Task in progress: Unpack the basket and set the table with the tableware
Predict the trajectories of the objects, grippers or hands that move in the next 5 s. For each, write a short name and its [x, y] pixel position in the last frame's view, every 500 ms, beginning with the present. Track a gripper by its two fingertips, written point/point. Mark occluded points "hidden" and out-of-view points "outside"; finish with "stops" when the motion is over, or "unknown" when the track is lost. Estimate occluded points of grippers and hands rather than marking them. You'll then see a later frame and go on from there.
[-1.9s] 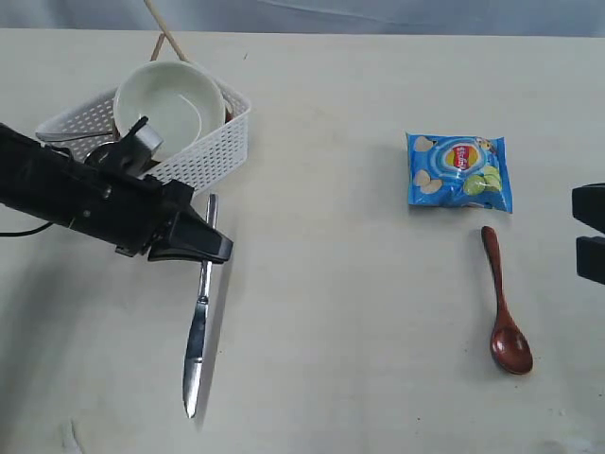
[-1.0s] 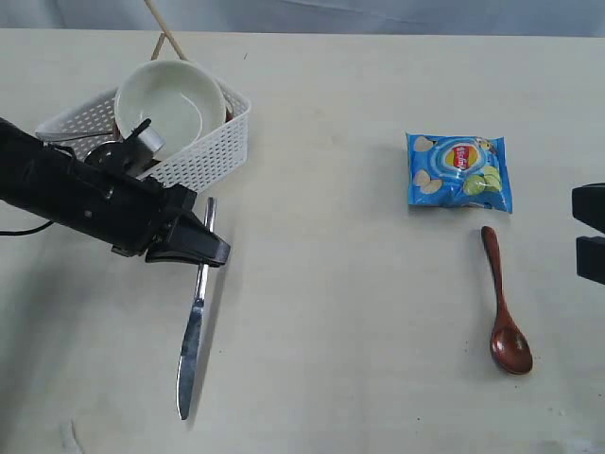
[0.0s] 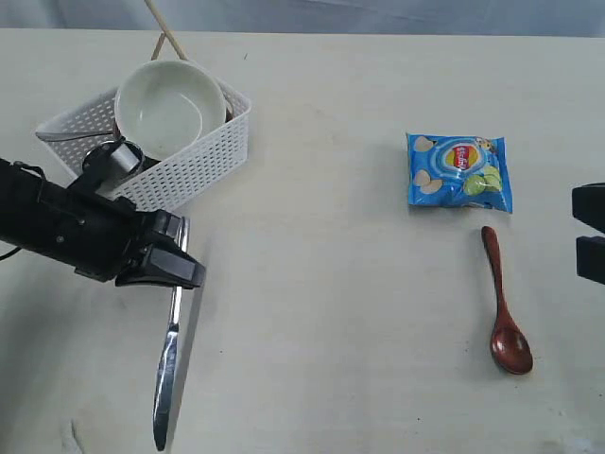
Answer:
steel table knife: [171, 339] [184, 327] [191, 320] [215, 314] [227, 297] [228, 293] [231, 293] [235, 294] [231, 301] [266, 295] [302, 288]
robot's left gripper: [197, 278]/[200, 277] [211, 268]/[213, 267] [210, 266]/[213, 265] [238, 259]/[241, 258] [248, 230]/[250, 228] [249, 229]/[250, 228] [249, 229]/[251, 227] [248, 233]/[250, 231] [241, 241]/[258, 223] [241, 238]/[258, 221] [246, 253]/[246, 252]
robot's right gripper: [580, 202]/[580, 202] [580, 200]/[580, 200] [580, 200]/[580, 200] [537, 231]/[537, 231] [281, 333]/[325, 318] [196, 311]/[248, 296] [194, 272]/[235, 267] [206, 278]/[219, 277] [203, 282]/[216, 281] [213, 267]/[225, 268] [279, 268]/[290, 270]

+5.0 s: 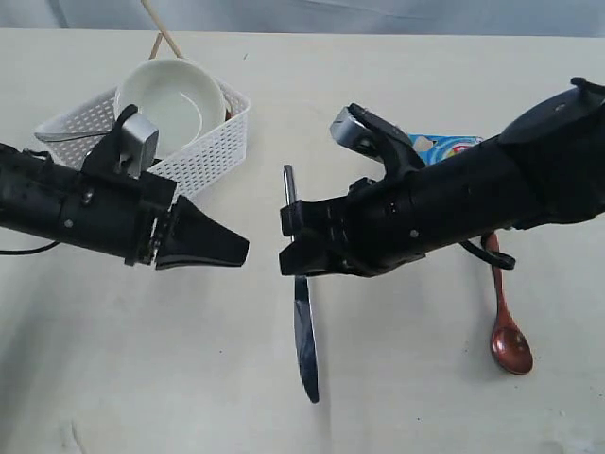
steel table knife: [302, 288] [246, 285] [209, 299] [200, 312] [200, 315] [201, 319] [199, 322] [194, 323] stops
robot's left gripper: [246, 253]/[246, 252] [150, 281]/[150, 281] [51, 261]/[51, 261] [46, 257]/[46, 257] [45, 254]/[45, 254] [45, 254]/[45, 254] [45, 254]/[45, 254] [27, 222]/[27, 222] outside outside outside
robot's right gripper: [279, 268]/[290, 270] [233, 271]/[246, 273] [179, 287]/[192, 290] [192, 291]/[205, 293] [197, 303]/[210, 305] [187, 300]/[199, 303] [181, 300]/[205, 306] [164, 252]/[188, 255] [175, 196]/[199, 191] [230, 79]/[271, 75] [196, 92]/[225, 77]

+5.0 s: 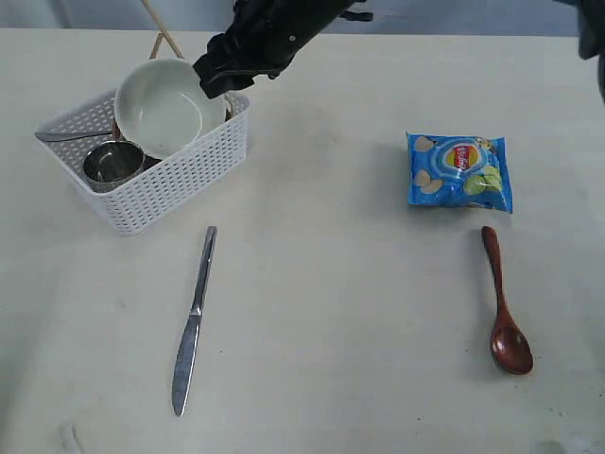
white ceramic bowl: [170, 111] [170, 111] [170, 111] [170, 111] [170, 111] [168, 114] [165, 68] [218, 89] [354, 211] [382, 285] [382, 321]
robot's right gripper: [196, 92]/[225, 77] [192, 107]/[221, 92] [192, 106]/[223, 95] [196, 104]/[220, 98] [197, 111]/[217, 107] [206, 110]/[210, 110] [199, 65]/[203, 65] [255, 2]/[260, 2] [407, 161]/[411, 160] [430, 268]/[434, 266] [422, 303]/[426, 301]

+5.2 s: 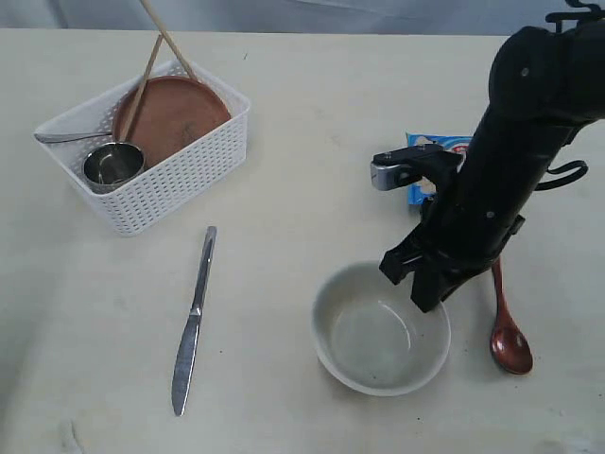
wooden chopstick: [138, 97] [138, 97] [138, 97] [138, 97] [138, 97] [138, 97] [138, 97] [138, 97] [138, 97] [143, 99] [155, 101]
robot's left gripper: outside outside outside outside outside outside outside outside [115, 14]/outside [139, 17]/outside [153, 5]/outside
robot's right gripper: [420, 306]/[424, 304] [419, 304]/[422, 302] [418, 310]/[422, 309] [417, 311]/[422, 309] [402, 314]/[436, 299] [400, 263]/[447, 243] [435, 200]/[490, 176] [458, 193]/[516, 171] [470, 197]/[529, 173] [472, 204]/[531, 181] [477, 219]/[536, 194]

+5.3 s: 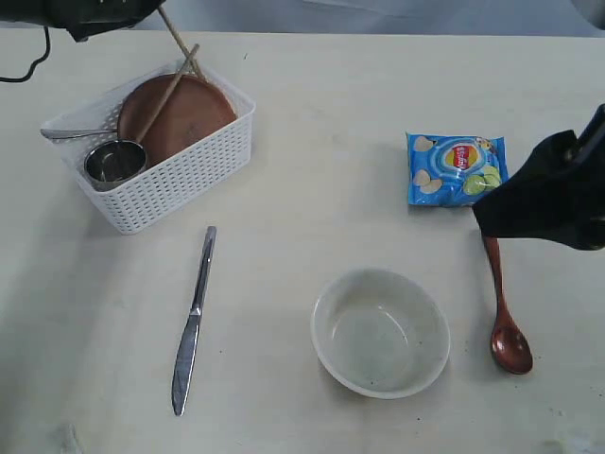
wooden chopstick: [182, 46] [194, 42] [205, 39] [227, 8] [214, 0] [140, 3] [196, 97] [288, 214] [379, 331] [382, 336] [366, 337]
wooden chopstick: [162, 103] [178, 107] [195, 111] [206, 121] [208, 124] [208, 124] hidden hidden hidden hidden hidden
white perforated basket: [152, 146] [159, 142] [165, 139] stops
brown round plate: [177, 122] [183, 119] [189, 117] [190, 116] [190, 116] [190, 116] hidden hidden hidden hidden hidden
small steel cup: [116, 166] [124, 162] [133, 158] stops
slim steel utensil: [89, 132] [96, 129] [103, 126] [105, 126] [105, 126] [105, 126] hidden hidden hidden hidden hidden
robot's left gripper: [158, 2]/outside outside outside outside outside outside outside [349, 130]/[355, 129] [385, 207]/[391, 206] [377, 217]/[383, 216] [366, 222]/[371, 221]
robot's right gripper: [477, 220]/[536, 195] [477, 221]/[536, 196] [480, 228]/[539, 203] [481, 230]/[539, 205] [480, 230]/[539, 205] [516, 189]/[548, 175] [593, 144]/[593, 144] [602, 206]/[602, 206] outside outside outside

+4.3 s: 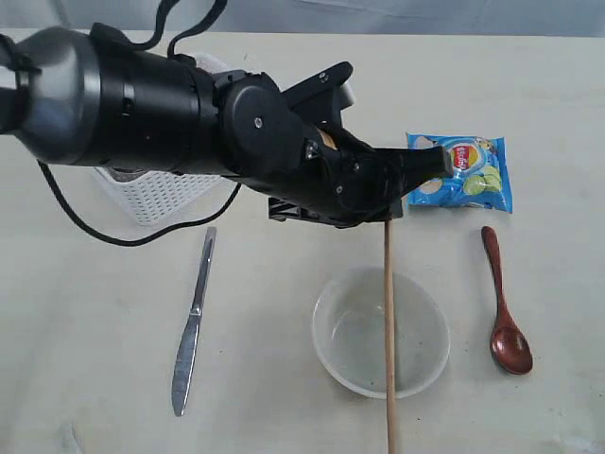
wooden chopstick: [389, 335] [373, 337] [357, 338] [362, 337] [369, 335] [374, 334] stops
robot's left gripper: [395, 213]/[401, 211] [368, 215]/[373, 213] [364, 228]/[369, 227] [363, 230]/[368, 229] [363, 229]/[369, 227] [355, 231]/[377, 226] [363, 205]/[386, 199] [313, 66]/[337, 57] [216, 15]/[238, 24] [203, 21]/[230, 55] [230, 44]/[242, 80]

